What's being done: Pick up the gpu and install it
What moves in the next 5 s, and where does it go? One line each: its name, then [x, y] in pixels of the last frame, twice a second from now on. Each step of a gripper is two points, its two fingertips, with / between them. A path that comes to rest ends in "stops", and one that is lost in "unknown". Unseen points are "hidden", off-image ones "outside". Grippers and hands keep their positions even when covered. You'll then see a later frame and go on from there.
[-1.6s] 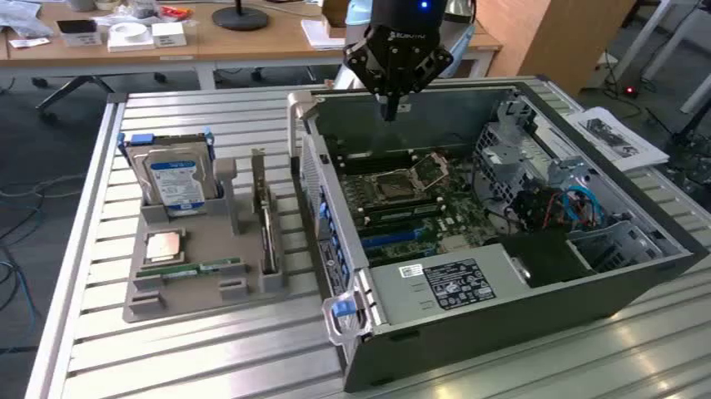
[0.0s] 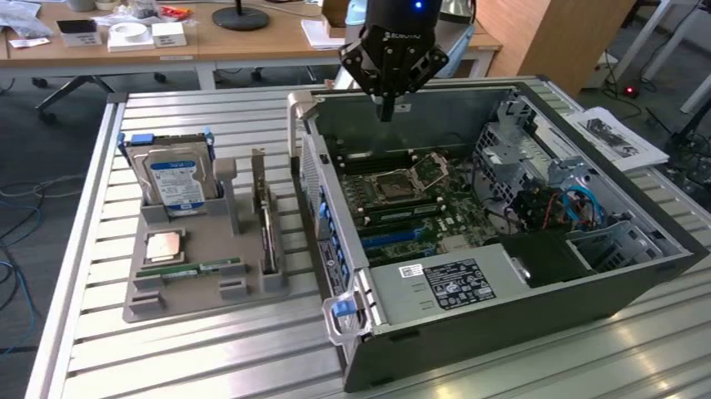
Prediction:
black robot gripper: [383, 121]/[388, 121] [380, 121]/[385, 121] [377, 122]/[381, 122] [374, 122]/[378, 122] [370, 123]/[375, 123] [365, 123]/[369, 123] [357, 124]/[361, 124] [348, 126]/[353, 126] [339, 126]/[343, 126] [328, 128]/[333, 128] [318, 129]/[322, 129]

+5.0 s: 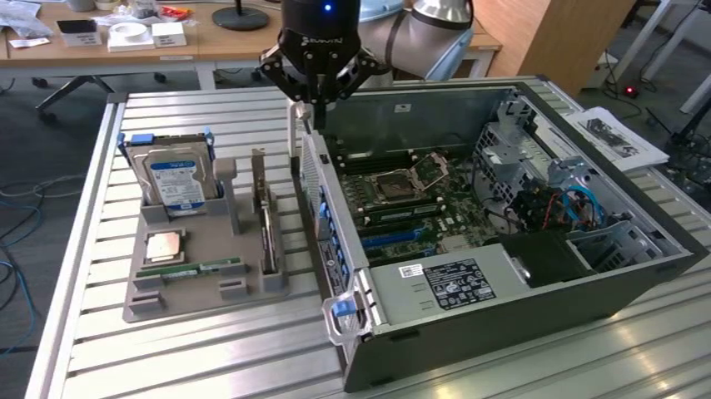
black robot gripper: [318, 129]/[322, 129] [307, 130]/[312, 130] [297, 131]/[303, 131] [289, 132]/[295, 132] [282, 133]/[287, 133] [278, 133]/[284, 133] [277, 133]/[283, 133] [277, 133]/[282, 133] [275, 133]/[280, 133] [272, 134]/[278, 134] [269, 134]/[275, 134]

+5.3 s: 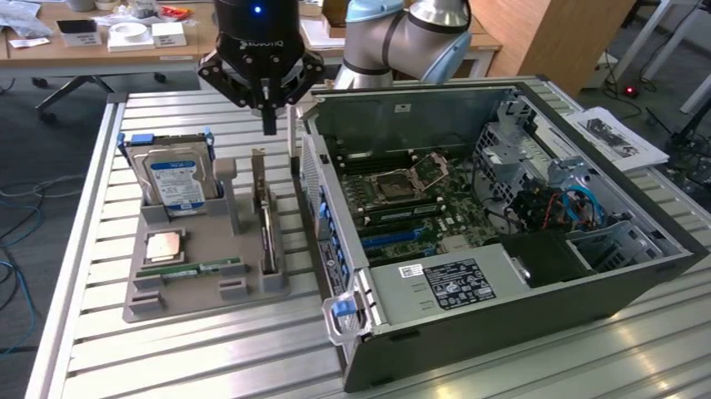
black robot gripper: [267, 134]/[273, 134] [262, 135]/[269, 134] [258, 136]/[265, 135] [254, 136]/[261, 135] [250, 136]/[257, 136] [247, 137]/[254, 136] [246, 138]/[252, 136] [246, 138]/[252, 137] [246, 141]/[253, 140] [246, 145]/[253, 144] [247, 149]/[254, 149]

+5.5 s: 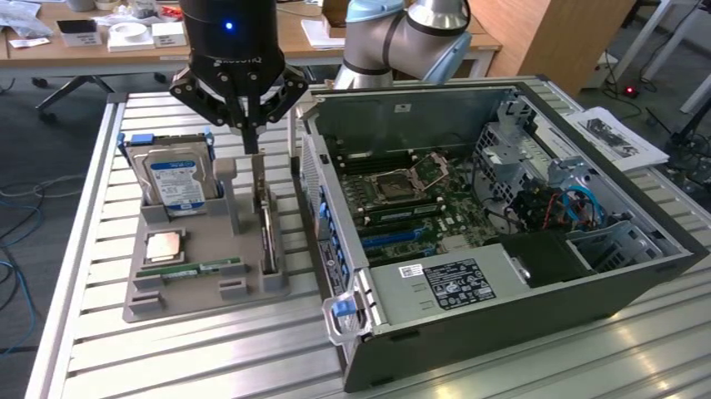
black robot gripper: [248, 153]/[254, 153] [246, 153]/[256, 153] [245, 154]/[258, 152] [242, 154]/[262, 152] [233, 153]/[270, 150] [224, 152]/[278, 148] [220, 153]/[281, 149] [220, 155]/[281, 151] [222, 161]/[282, 156] [223, 166]/[282, 162] [224, 171]/[282, 167]

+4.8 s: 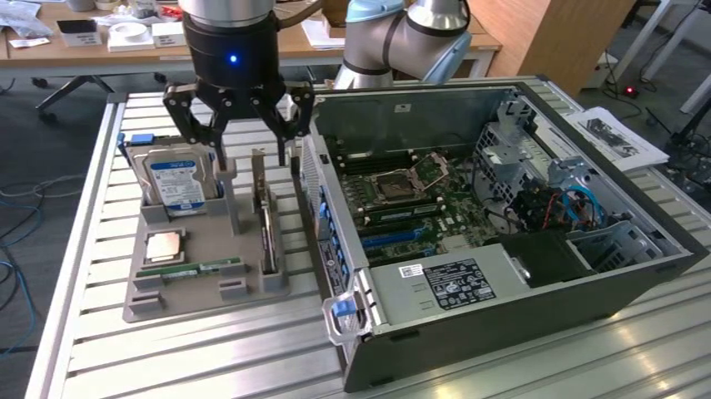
black robot gripper: [223, 170]/[282, 165] [224, 174]/[282, 169] [225, 178]/[282, 173] [225, 182]/[283, 177] [226, 185]/[283, 181] [227, 189]/[283, 185] [227, 192]/[283, 188] [228, 195]/[283, 191] [229, 198]/[283, 194] stops

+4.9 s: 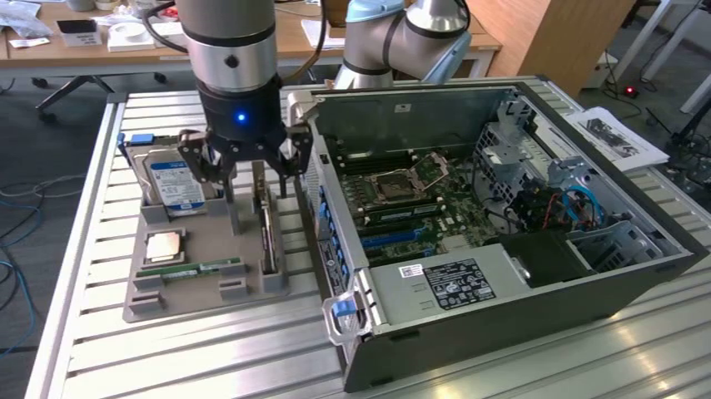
black robot gripper: [230, 202]/[283, 197] [231, 204]/[283, 200] [231, 207]/[283, 202] [232, 210]/[284, 205] [233, 213]/[284, 208] [233, 217]/[284, 211] [234, 219]/[284, 213] [234, 221]/[284, 215] stops

